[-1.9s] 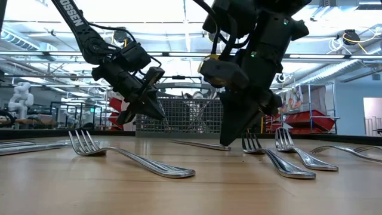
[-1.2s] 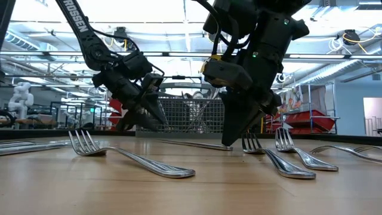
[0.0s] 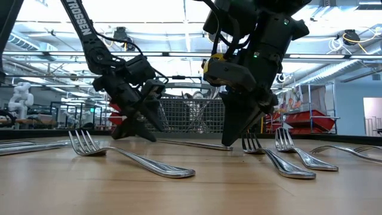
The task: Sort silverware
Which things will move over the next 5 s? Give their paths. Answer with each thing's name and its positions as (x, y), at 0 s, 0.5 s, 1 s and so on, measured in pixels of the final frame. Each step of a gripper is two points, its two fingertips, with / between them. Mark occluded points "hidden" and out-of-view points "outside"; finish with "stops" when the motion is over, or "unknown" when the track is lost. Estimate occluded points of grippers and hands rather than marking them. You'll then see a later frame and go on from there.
silver table knife: (195, 145) (195, 145) (195, 145) (195, 145) (195, 145) (196, 145) (199, 145) (202, 145) (205, 145) (208, 144) (211, 141)
silver fork: (277, 159) (277, 159) (277, 159) (277, 159) (277, 159) (277, 159) (277, 159) (278, 159) (278, 159) (279, 159) (289, 164)
robot's left gripper: (154, 145)/(162, 136) (157, 148)/(165, 138) (162, 143)/(163, 142) (159, 144)/(162, 140) (152, 150)/(158, 144) (150, 150)/(155, 144) (151, 147)/(151, 147) (152, 144)/(152, 143) (162, 136)/(162, 136) (163, 134)/(163, 134) (165, 131)/(165, 131)
robot's right gripper: (226, 145)/(226, 145) (226, 145)/(226, 145) (225, 145)/(225, 145) (225, 145)/(225, 145) (225, 145)/(225, 145) (226, 145)/(226, 145) (226, 145)/(226, 145) (202, 117)/(208, 120) (198, 132)/(207, 135) (188, 137)/(198, 140) (194, 148)/(196, 148)

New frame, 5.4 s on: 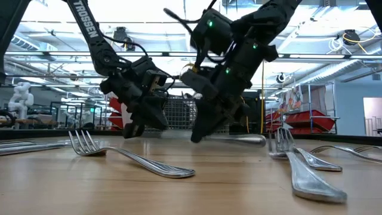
silver table knife: (213, 138) (204, 94) (184, 64) (160, 69) (158, 91) (160, 98) (162, 107) stops
robot's left gripper: (165, 129)/(166, 126) (165, 83)/(165, 80) (148, 37)/(148, 34) (134, 16)/(134, 13) (131, 15)/(131, 12) (131, 16)/(131, 12) (131, 15)/(131, 12) (130, 16)/(129, 13) (93, 57)/(93, 55) (83, 75)/(82, 75) (52, 100)/(52, 99)
robot's right gripper: (193, 137)/(193, 138) (195, 90)/(195, 90) (179, 54)/(179, 54) (152, 57)/(152, 57) (153, 70)/(153, 70) (155, 75)/(155, 75) (153, 75)/(154, 76) (140, 47)/(140, 48) (182, 12)/(182, 13) (173, 17)/(173, 19) (173, 17)/(173, 19)

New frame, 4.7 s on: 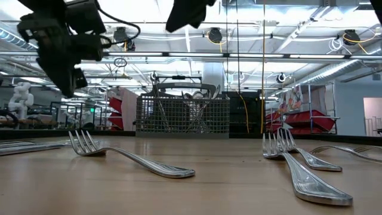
silver table knife: (41, 148) (41, 148) (45, 149) (62, 150) (72, 150) (72, 150) (73, 150) (75, 151) (69, 149) stops
silver fork: (132, 156) (132, 156) (132, 156) (142, 158) (149, 159) stops
robot's left gripper: (70, 97)/(68, 95) (31, 107)/(30, 106) outside (83, 145)/(83, 144) (78, 112)/(77, 111) (61, 120)/(36, 117) (82, 142)/(56, 143) (78, 179)/(61, 182) (92, 148)/(92, 148) (97, 116)/(97, 116) (57, 125)/(57, 125)
robot's right gripper: (170, 24)/(170, 26) (184, 16)/(184, 18) (201, 12)/(200, 15) (208, 4)/(206, 7) outside outside outside outside outside (195, 9)/(196, 14) (191, 22)/(193, 27)

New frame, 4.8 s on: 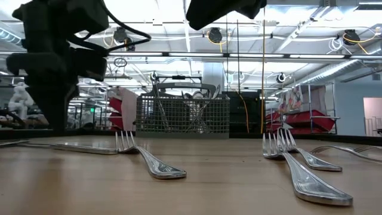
silver table knife: (68, 149) (68, 149) (68, 149) (103, 146) (164, 140) (167, 140) stops
silver fork: (149, 159) (149, 159) (149, 159) (161, 158) stops
robot's left gripper: (60, 131)/(60, 131) (76, 122)/(75, 122) (47, 150)/(47, 150) (100, 153)/(100, 153) (151, 105)/(151, 105) (141, 72)/(141, 72) (126, 70)/(126, 70) (120, 67)/(120, 67) stops
robot's right gripper: (192, 22)/(194, 26) (193, 24)/(195, 28) (197, 27)/(199, 31) (199, 32)/(201, 35) (186, 52)/(189, 54) (182, 85)/(182, 85) (177, 119)/(177, 119) (176, 117)/(176, 117) (181, 125)/(181, 125) (178, 136)/(178, 136) (197, 142)/(197, 142)

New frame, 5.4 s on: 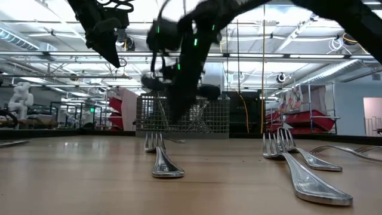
silver table knife: (167, 140) (171, 140) (174, 140) stops
robot's left gripper: (119, 67)/(119, 67) (119, 67)/(119, 67) (119, 67)/(119, 67) (127, 63)/(127, 63) (121, 66)/(122, 66) (121, 67)/(121, 67) (118, 68)/(118, 68) (116, 69)/(116, 69) (116, 69)/(116, 69) (114, 69)/(115, 69) (120, 66)/(121, 66)
robot's right gripper: (173, 120)/(173, 120) (173, 137)/(173, 137) (191, 142)/(191, 142) (202, 117)/(202, 117) (176, 121)/(176, 121) (169, 126)/(169, 126) (169, 131)/(169, 131) (170, 132)/(170, 132) (162, 137)/(162, 137) (170, 105)/(170, 105) (209, 112)/(209, 112)

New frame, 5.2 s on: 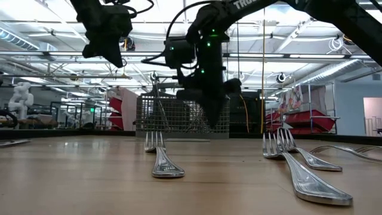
silver table knife: (174, 140) (174, 140) (173, 140) (170, 140) (167, 140) (165, 140) (164, 140) stops
robot's left gripper: (120, 68)/(121, 67) (116, 84)/(117, 83) (119, 83)/(119, 82) (121, 82)/(122, 81) (117, 114)/(125, 105) (104, 131)/(113, 123) (96, 136)/(107, 128) (98, 137)/(108, 129) (105, 144)/(115, 135) (103, 149)/(112, 141) (103, 144)/(104, 143)
robot's right gripper: (214, 125)/(214, 125) (208, 129)/(208, 129) (209, 135)/(209, 135) (206, 137)/(206, 137) (204, 137)/(204, 137) (198, 136)/(198, 136) (194, 137)/(194, 137) (193, 138)/(193, 138) (191, 138)/(191, 138) stops

